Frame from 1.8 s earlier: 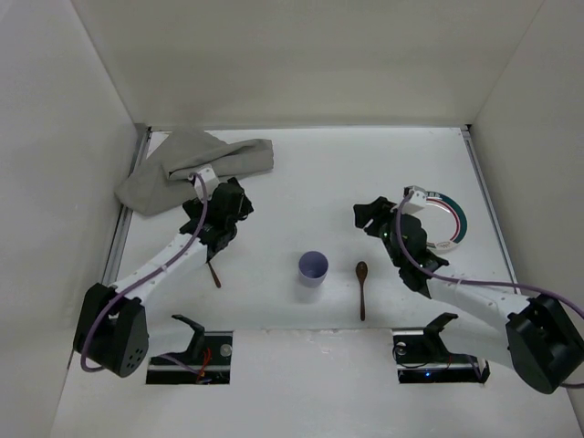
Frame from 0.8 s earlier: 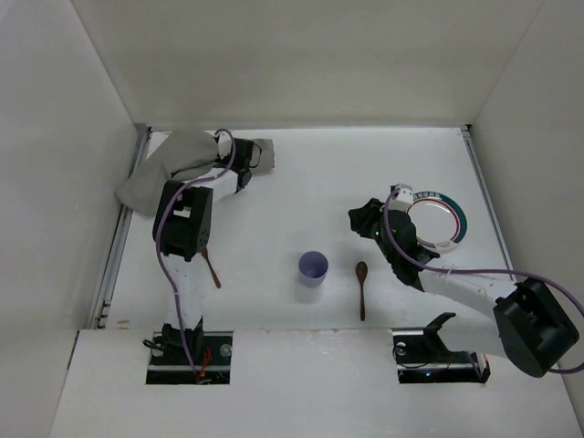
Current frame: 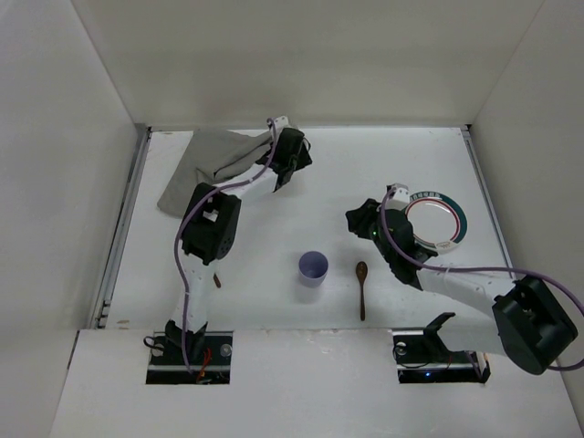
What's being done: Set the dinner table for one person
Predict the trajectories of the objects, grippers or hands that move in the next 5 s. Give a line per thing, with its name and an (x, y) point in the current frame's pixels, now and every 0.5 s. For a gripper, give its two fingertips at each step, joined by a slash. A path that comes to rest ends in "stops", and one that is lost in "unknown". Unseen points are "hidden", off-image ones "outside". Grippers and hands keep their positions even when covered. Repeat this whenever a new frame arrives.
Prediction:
grey cloth placemat: (224, 165) (229, 166) (235, 167) (242, 167) (256, 166) (280, 175) (284, 176) (284, 176) (286, 177) (298, 185) (299, 186)
robot's left gripper: (295, 160)/(305, 156) (210, 167)/(222, 158) (204, 170)/(212, 160) (235, 167)/(237, 165) (296, 169)/(298, 168) (354, 193)/(361, 190) (293, 197)/(302, 190) (237, 228)/(245, 220) (224, 235)/(232, 225) (224, 230)/(227, 227) (223, 231)/(234, 218)
robot's right gripper: (347, 212)/(355, 214) (343, 214)/(352, 216) (341, 215)/(349, 216) (339, 215)/(348, 216) (340, 213)/(352, 215) (377, 204)/(390, 211) (370, 213)/(383, 221) (359, 201)/(372, 211) (363, 205)/(363, 205) (375, 214)/(375, 214) (375, 213)/(384, 223)

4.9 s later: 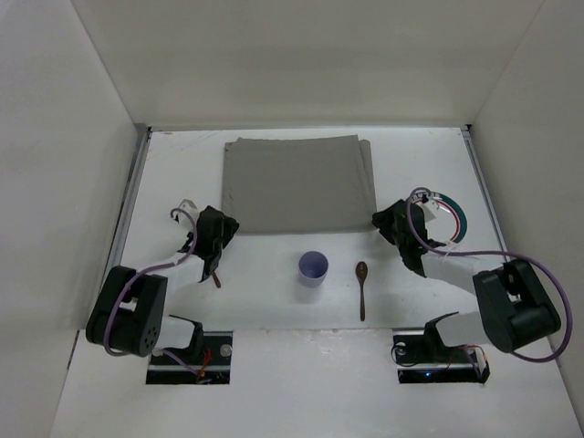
green-rimmed white plate: (434, 220) (434, 220) (434, 220) (433, 218) (421, 200) (375, 169) (298, 180) (293, 181) stops
robot's left gripper: (223, 232)/(233, 220) (244, 226)/(252, 221) (258, 230)/(264, 229) (256, 230)/(267, 227) (256, 231)/(267, 228) (257, 232)/(265, 230) (257, 232)/(263, 231) (256, 232)/(262, 230) (254, 233)/(262, 231) (237, 231)/(250, 221) (233, 232)/(242, 223)
robot's right gripper: (375, 214)/(383, 223) (397, 202)/(408, 214) (452, 228)/(459, 244) (446, 240)/(450, 251) (446, 234)/(446, 234) (384, 176)/(384, 176) (324, 185)/(324, 185) (315, 184)/(320, 189) (337, 188)/(348, 196) (367, 217)/(379, 225) (367, 223)/(377, 230)

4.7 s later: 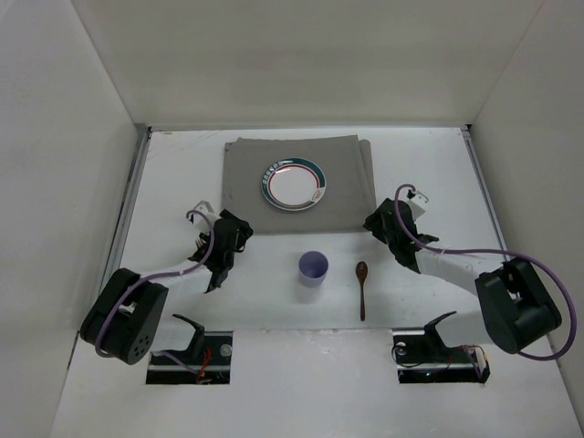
grey cloth placemat: (299, 186) (300, 184) (301, 190) (305, 201) (308, 205) stops
green-rimmed white plate: (294, 184) (295, 182) (297, 188) (300, 200) (303, 204) stops
purple cup: (313, 268) (313, 268) (313, 268) (313, 268) (313, 268) (313, 268) (313, 268) (313, 268) (320, 240) (339, 175) (351, 165)
robot's left gripper: (234, 233)/(245, 223) (238, 228)/(242, 223) (239, 227)/(241, 225) (244, 246)/(246, 244) (234, 246)/(246, 237) (255, 231)/(259, 230) (257, 223)/(263, 221) (256, 226)/(263, 223) (252, 227)/(264, 223) (252, 230)/(266, 225) (253, 233)/(267, 228)
robot's right gripper: (368, 218)/(380, 227) (368, 223)/(372, 227) (372, 225)/(372, 225) (382, 240)/(382, 240) (388, 238)/(400, 247) (338, 223)/(350, 222) (315, 242)/(330, 237) (313, 250)/(325, 246) (322, 249)/(322, 249) (359, 156)/(359, 156) (366, 164)/(366, 164)

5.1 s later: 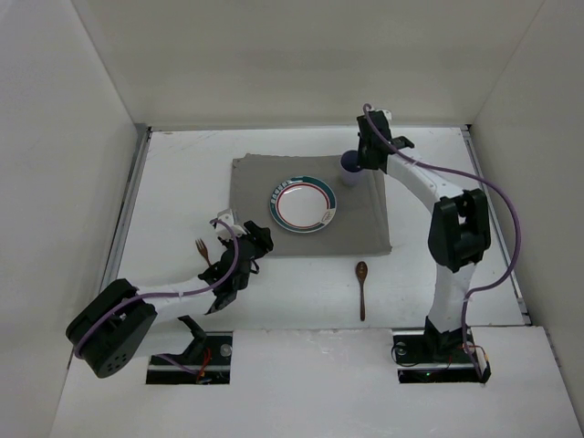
wooden spoon: (362, 290) (362, 290) (362, 290) (362, 290) (362, 290) (360, 288) (359, 222) (352, 217) stops
robot's right gripper: (366, 164)/(366, 164) (362, 164)/(370, 165) (369, 149)/(388, 152) (364, 244)/(367, 244) (359, 284)/(366, 284) (359, 290)/(359, 290) (359, 220)/(359, 220) (354, 216)/(354, 216) (351, 219)/(355, 219) (354, 196)/(372, 197) (388, 198)/(388, 198)

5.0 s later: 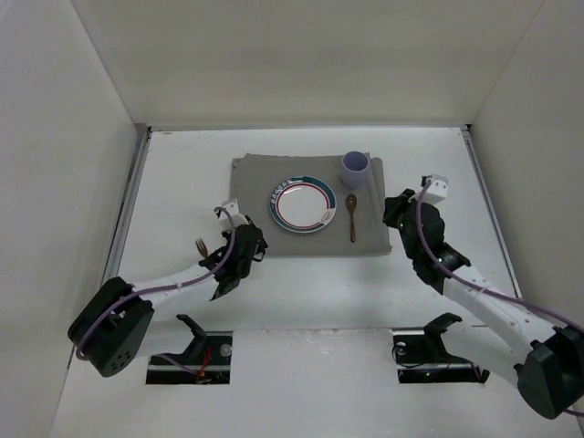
wooden fork: (209, 263) (209, 263) (209, 263) (209, 261) (246, 212) (251, 208) (252, 208) hidden (252, 208) stops
robot's left gripper: (255, 231)/(260, 230) (210, 248)/(217, 243) (204, 264)/(211, 260) (207, 262)/(210, 261) (245, 206)/(248, 205) (249, 211)/(252, 211) (250, 208)/(255, 209) (238, 208)/(267, 209) (219, 225)/(253, 218) (189, 266)/(217, 245) (186, 275)/(213, 251)
robot's right gripper: (388, 198)/(388, 198) (388, 200)/(390, 201) (384, 203)/(387, 204) (384, 203)/(387, 204) (382, 203)/(386, 205) (378, 205)/(382, 207) (374, 206)/(379, 208) (372, 203)/(383, 207) (374, 201)/(385, 205) (399, 200)/(399, 200) (391, 202)/(401, 209)

